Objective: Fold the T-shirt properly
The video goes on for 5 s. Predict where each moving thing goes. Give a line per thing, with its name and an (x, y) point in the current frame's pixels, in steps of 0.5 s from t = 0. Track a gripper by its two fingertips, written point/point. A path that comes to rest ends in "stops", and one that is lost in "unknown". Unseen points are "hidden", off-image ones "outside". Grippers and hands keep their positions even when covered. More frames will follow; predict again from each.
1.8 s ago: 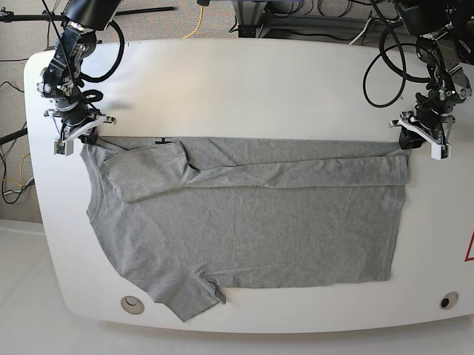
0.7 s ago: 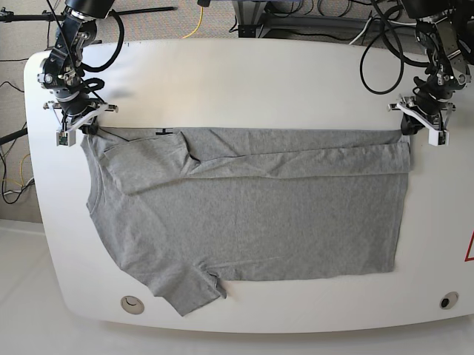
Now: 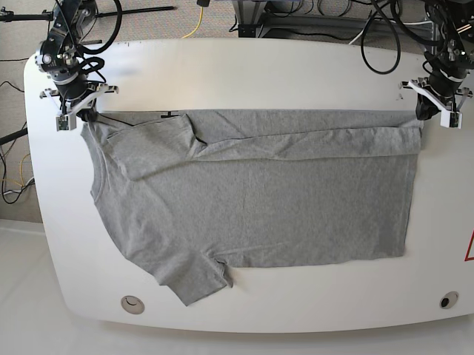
grey T-shirt: (247, 190) (241, 171) (241, 168) stops
robot's left gripper: (424, 120)/(423, 120) (425, 97)/(424, 97) (433, 83)/(432, 83) (436, 81)/(434, 80) (437, 93)/(423, 90) (430, 99)/(427, 99) (426, 99)/(425, 99) (432, 105)/(414, 103) (435, 118)/(411, 114) (421, 112)/(415, 111) (429, 113)/(406, 110)
robot's right gripper: (91, 120)/(89, 120) (93, 91)/(91, 92) (95, 81)/(93, 81) (99, 74)/(98, 74) (101, 79)/(99, 79) stops

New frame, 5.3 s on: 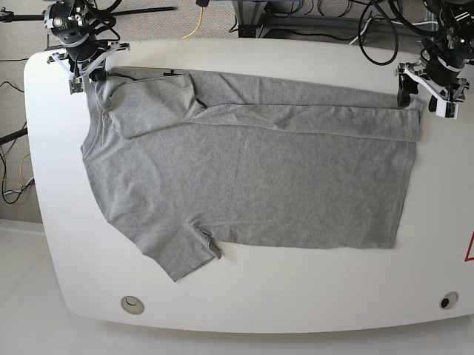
robot's left gripper: (430, 112)/(404, 108) (419, 108)/(414, 107) (409, 106)/(409, 106) (415, 107)/(409, 107) (408, 109)/(407, 109) (410, 121)/(410, 121) (417, 118)/(405, 116) (416, 117)/(409, 115) (425, 114)/(412, 112) stops

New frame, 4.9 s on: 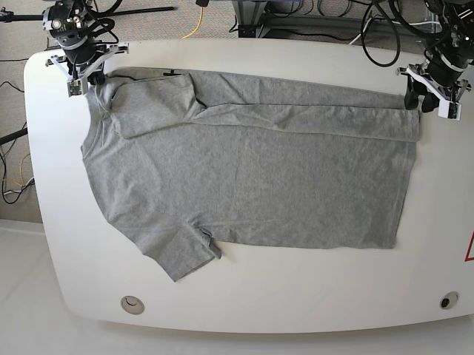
robot's left gripper: (424, 112)/(410, 109) (423, 113)/(410, 110) (423, 116)/(409, 113) (418, 113)/(405, 111) (411, 113)/(398, 110) (408, 114)/(395, 111) (404, 109)/(391, 107) (408, 112)/(389, 109) (410, 110)/(387, 106) (406, 102)/(390, 99) (414, 107)/(387, 102)
robot's right gripper: (100, 84)/(98, 84) (100, 83)/(98, 84) (102, 97)/(100, 98) (100, 99)/(98, 100) (102, 104)/(100, 104) stops

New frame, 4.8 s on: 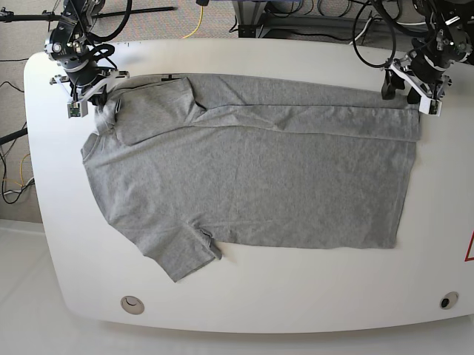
robot's left gripper: (410, 104)/(387, 100) (407, 115)/(380, 110) (437, 128)/(409, 126) (453, 143)/(424, 142) (452, 140)/(424, 139) (445, 142)/(417, 139) (437, 142)/(408, 139) (416, 139)/(395, 136) (402, 138)/(397, 137) (415, 159)/(410, 158) (425, 173)/(421, 172)
robot's right gripper: (103, 104)/(101, 105) (115, 103)/(113, 103) (86, 116)/(84, 116) (79, 122)/(77, 122) (85, 103)/(82, 103) (90, 100)/(68, 99) (83, 111)/(61, 110) (96, 124)/(93, 124) (95, 126)/(92, 126) (84, 162)/(80, 162) (100, 197)/(97, 197)

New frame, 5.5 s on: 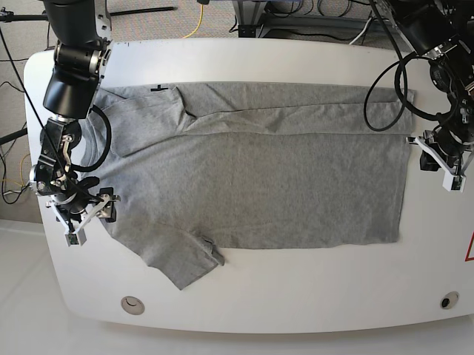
robot's left gripper: (429, 170)/(424, 169) (431, 163)/(427, 162) (437, 161)/(433, 160) (437, 160)/(432, 160) (437, 160)/(433, 159) (442, 159)/(437, 159) (444, 167)/(439, 166) (450, 189)/(445, 189) (446, 201)/(434, 202) (438, 213)/(416, 214) (414, 224)/(393, 225)
robot's right gripper: (112, 221)/(88, 222) (126, 225)/(101, 224) (119, 233)/(94, 230) (121, 228)/(95, 228) (131, 217)/(105, 217) (130, 212)/(111, 212) (141, 210)/(136, 210) (139, 209)/(135, 209) (139, 208)/(135, 208) (138, 207)/(134, 207) (135, 206)/(131, 207)

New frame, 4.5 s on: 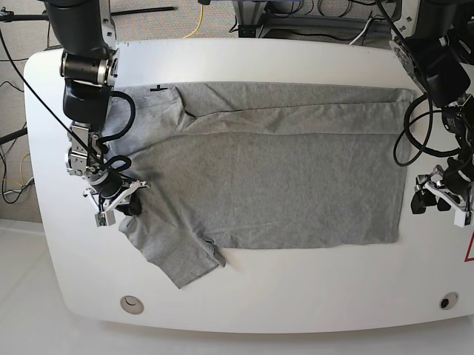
grey T-shirt: (244, 169) (243, 169) (243, 169) (243, 169) (243, 169) (243, 169) (243, 169) (243, 169) (242, 169) (241, 169) (234, 166)
robot's left gripper: (438, 213)/(416, 214) (414, 224)/(393, 225) (408, 220)/(389, 224) (411, 219)/(392, 224) (416, 216)/(396, 222) (415, 212)/(395, 217) (401, 212)/(382, 216) (399, 212)/(380, 216) (386, 211)/(382, 211) (393, 213)/(389, 213) (404, 225)/(400, 225)
robot's right gripper: (138, 207)/(134, 207) (135, 206)/(131, 207) (134, 206)/(131, 207) (134, 206)/(130, 207) (134, 206)/(130, 207) (134, 206)/(130, 206) (134, 204)/(131, 205) (134, 204)/(131, 205) (134, 204)/(131, 205) (131, 207)/(130, 207) (116, 198)/(115, 198)

